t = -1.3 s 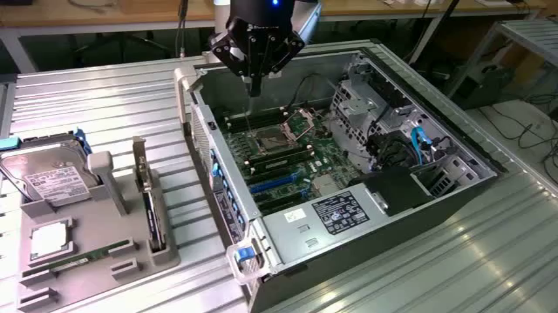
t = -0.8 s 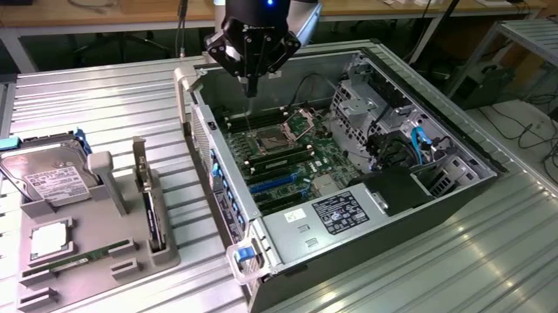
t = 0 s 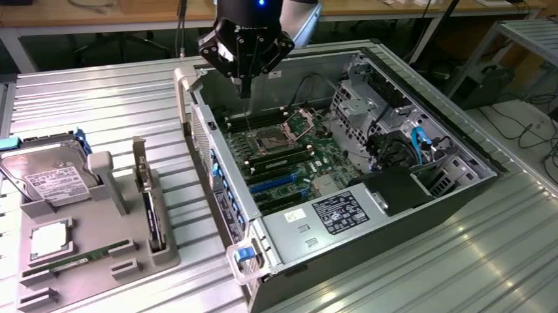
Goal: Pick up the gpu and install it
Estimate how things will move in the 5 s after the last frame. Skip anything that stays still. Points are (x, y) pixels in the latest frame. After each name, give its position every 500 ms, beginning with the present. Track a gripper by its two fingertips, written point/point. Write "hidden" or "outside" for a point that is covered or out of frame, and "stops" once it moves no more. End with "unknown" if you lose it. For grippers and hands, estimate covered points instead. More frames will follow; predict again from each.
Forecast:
gripper: (244, 94)/(244, 94) (240, 94)/(240, 94) (234, 95)/(234, 95) (231, 96)/(230, 96) (228, 96)/(227, 96) (225, 97)/(225, 97) (223, 97)/(222, 97) (220, 98)/(220, 98) (217, 98)/(217, 98) (215, 98)/(214, 99) (212, 99)/(211, 99)

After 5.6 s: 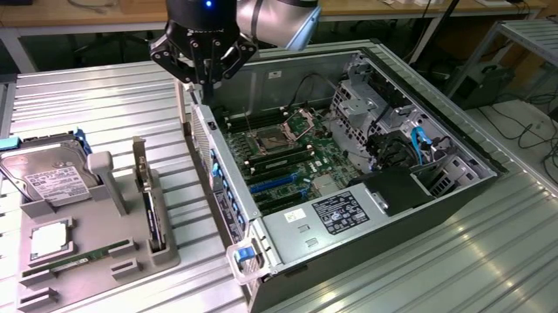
gripper: (208, 99)/(208, 100) (205, 100)/(205, 100) (203, 100)/(203, 100) (201, 101)/(200, 101) (198, 101)/(198, 101) (196, 102)/(196, 102) (192, 102)/(192, 102) (189, 103)/(188, 103) (186, 103)/(185, 103) (183, 104)/(182, 104) (180, 104)/(179, 104)

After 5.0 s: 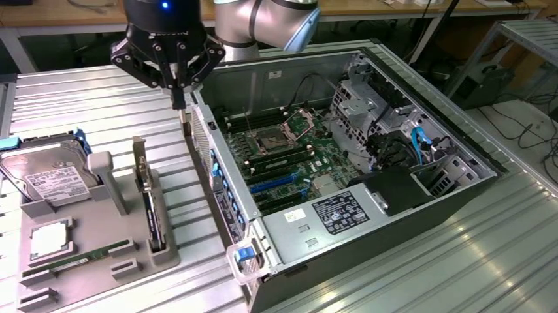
gripper: (180, 104)/(179, 104) (177, 105)/(176, 105) (174, 105)/(174, 105) (171, 106)/(170, 106) (167, 106)/(167, 106) (164, 107)/(163, 107) (161, 108)/(160, 108) (157, 108)/(157, 108) (154, 109)/(154, 109) (151, 109)/(151, 109) (149, 110)/(148, 110)

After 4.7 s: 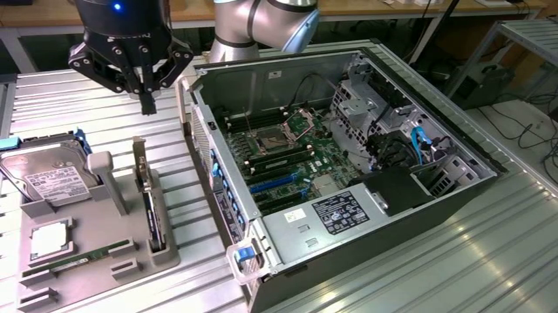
gripper: (150, 109)/(150, 109) (148, 110)/(147, 110) (145, 112)/(145, 112) (142, 115)/(142, 115) (141, 119)/(140, 119) (137, 124)/(137, 124) (136, 131)/(135, 131) (134, 137)/(134, 137) (134, 141)/(133, 141) (132, 146)/(132, 146) (132, 146)/(132, 147)

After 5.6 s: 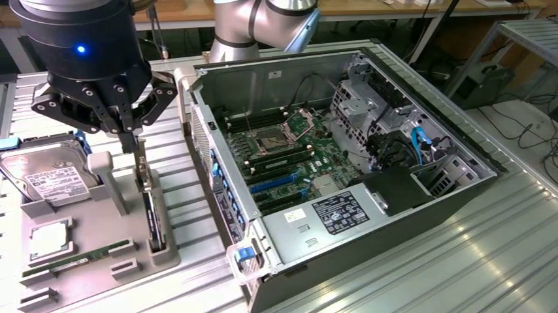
gripper: (132, 146)/(132, 147) (132, 146)/(131, 147) (141, 145)/(122, 148) (149, 143)/(113, 149) (154, 144)/(110, 153) (155, 149)/(112, 158) (156, 152)/(113, 161) (157, 156)/(115, 165) (157, 159)/(116, 169) (158, 163)/(117, 173) (156, 165)/(117, 175)

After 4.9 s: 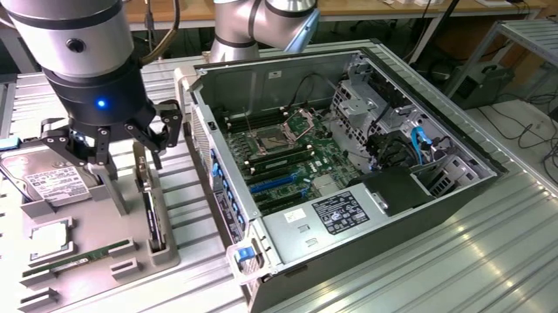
gripper: (156, 165)/(117, 174) (157, 168)/(118, 178) (157, 174)/(119, 183) (158, 178)/(120, 187) (158, 181)/(121, 191) (158, 184)/(121, 193) (159, 186)/(122, 196) (159, 189)/(123, 199) (159, 191)/(123, 201) stops

